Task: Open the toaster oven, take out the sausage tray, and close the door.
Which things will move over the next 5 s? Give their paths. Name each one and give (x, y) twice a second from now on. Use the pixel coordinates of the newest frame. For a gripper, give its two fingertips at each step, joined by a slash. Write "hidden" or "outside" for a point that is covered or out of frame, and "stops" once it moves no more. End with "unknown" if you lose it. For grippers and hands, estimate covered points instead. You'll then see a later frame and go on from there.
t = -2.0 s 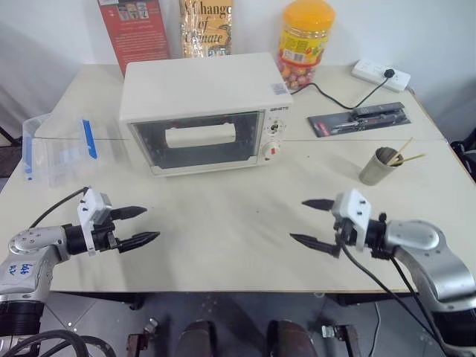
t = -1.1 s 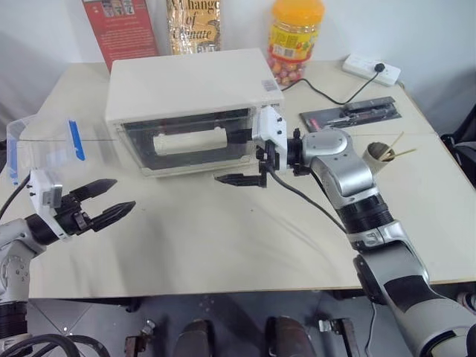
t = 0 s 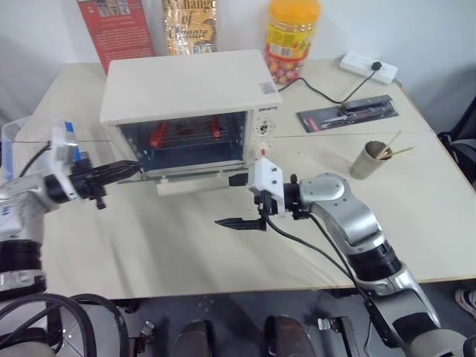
white toaster oven: (191, 111) (194, 111) (195, 111) (190, 112) (181, 113) stops
glass oven door with white handle: (190, 174) (196, 185) (200, 196) (197, 201) (191, 203) (191, 203) (191, 203) (191, 203) (191, 203) (190, 203) (187, 200)
metal baking tray: (189, 129) (192, 129) (193, 129) (188, 130) (181, 131) stops
red sausage: (159, 131) (162, 131) (163, 130) (159, 131) (151, 133) stops
red sausage: (216, 123) (218, 123) (219, 123) (215, 124) (207, 125) (207, 125) (207, 125) (204, 125) (202, 125) (200, 125) (198, 126)
left gripper: (140, 162)/(143, 166) (157, 175)/(160, 179) (168, 190)/(169, 193) (145, 170)/(157, 180) (120, 158)/(141, 173) (126, 152)/(146, 165) (133, 149)/(152, 162) (137, 148)/(156, 161) (142, 146)/(160, 159) (142, 136)/(161, 149) (135, 119)/(158, 127)
right gripper: (216, 182)/(214, 222) (231, 173)/(218, 206) (232, 156)/(213, 184) (206, 147)/(194, 171) (194, 138)/(187, 162) (193, 135)/(187, 158) (194, 134)/(189, 153) (194, 136)/(191, 150) (194, 139)/(192, 146) stops

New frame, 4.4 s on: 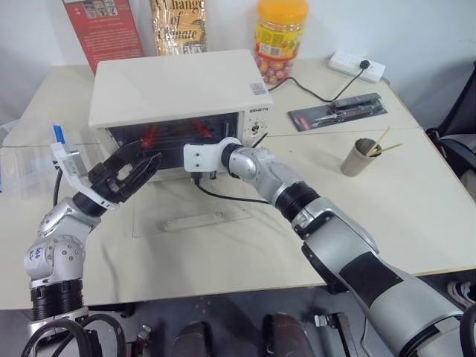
white toaster oven: (181, 113) (178, 111) (178, 111) (178, 111) (178, 111) (185, 109) (190, 109) (194, 109) stops
glass oven door with white handle: (191, 203) (187, 201) (186, 199) (186, 199) (186, 199) (190, 196) (193, 195) stops
metal baking tray: (181, 131) (178, 130) (177, 139) (177, 152) (180, 168) (191, 180) (193, 183) (193, 183) (195, 191) (197, 197) (199, 200)
red sausage: (151, 133) (150, 133) (151, 143) (150, 156) (148, 172) (159, 185) (160, 190) (158, 192) (171, 201) stops
red sausage: (200, 125) (198, 126) (200, 135) (202, 149) (205, 162) (215, 171) (218, 172) (219, 170) (218, 178) (221, 184) (226, 186)
left gripper: (143, 140)/(162, 153) (137, 122)/(158, 132) (138, 118)/(160, 125) (141, 118)/(162, 126) (142, 118)/(161, 129) (113, 136)/(132, 142) (127, 158)/(137, 164) (152, 181)/(151, 189) (168, 190)/(167, 194) (171, 193)/(170, 196) (171, 193)/(170, 196)
right gripper: (194, 140)/(193, 144) (193, 140)/(191, 145) (193, 152)/(192, 156) (195, 167)/(196, 170) (199, 183)/(202, 187) (212, 193)/(214, 197) (216, 195)/(217, 198) (217, 194)/(219, 198) (218, 201)/(219, 204) (218, 207)/(219, 211) (219, 213)/(218, 218)

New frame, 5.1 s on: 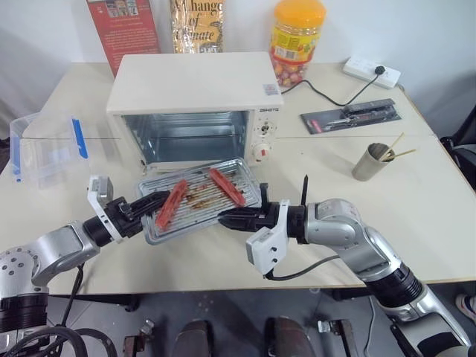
white toaster oven: (194, 109) (194, 109) (198, 109) (205, 109) (206, 109) (204, 109) (205, 109) (203, 109) stops
glass oven door with white handle: (196, 194) (196, 194) (198, 193) (202, 193) (202, 193) (201, 193) (202, 189) (195, 147) (195, 138) stops
metal baking tray: (200, 201) (203, 203) (206, 202) (165, 211) (111, 224) (79, 237) (48, 241) (59, 246) (104, 240) (170, 219) (225, 214)
red sausage: (171, 205) (180, 208) (195, 211) (167, 220) (127, 232) (104, 242) (79, 242) (88, 248) (132, 248) (193, 231) (239, 227)
red sausage: (228, 187) (228, 190) (230, 190) (191, 188) (149, 182) (118, 187) (75, 191) (89, 198) (148, 196) (220, 195) (270, 205)
left gripper: (171, 193)/(170, 196) (174, 195)/(173, 198) (176, 195)/(175, 198) (136, 210)/(137, 213) (84, 233)/(86, 236) (51, 254)/(54, 257) (18, 268)/(20, 271) (31, 270)/(33, 273) (77, 252)/(79, 255) (141, 213)/(142, 216) (196, 205)/(195, 208)
right gripper: (219, 214)/(218, 219) (219, 216)/(226, 246) (239, 212)/(245, 256) (275, 196)/(273, 233) (284, 199)/(281, 217) (276, 219)/(276, 222) (243, 211)/(243, 213) (238, 157)/(238, 159) (239, 129)/(239, 132) (286, 176)/(286, 200) (324, 196)/(323, 230)

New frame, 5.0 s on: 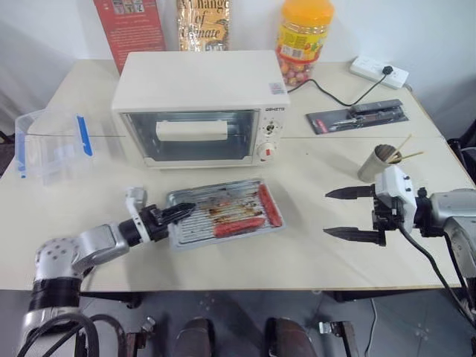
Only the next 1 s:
left gripper: (196, 205)/(195, 208) (178, 193)/(184, 201) (150, 181)/(164, 195)
right gripper: (324, 196)/(323, 230) (327, 190)/(324, 225) (326, 186)/(322, 220)

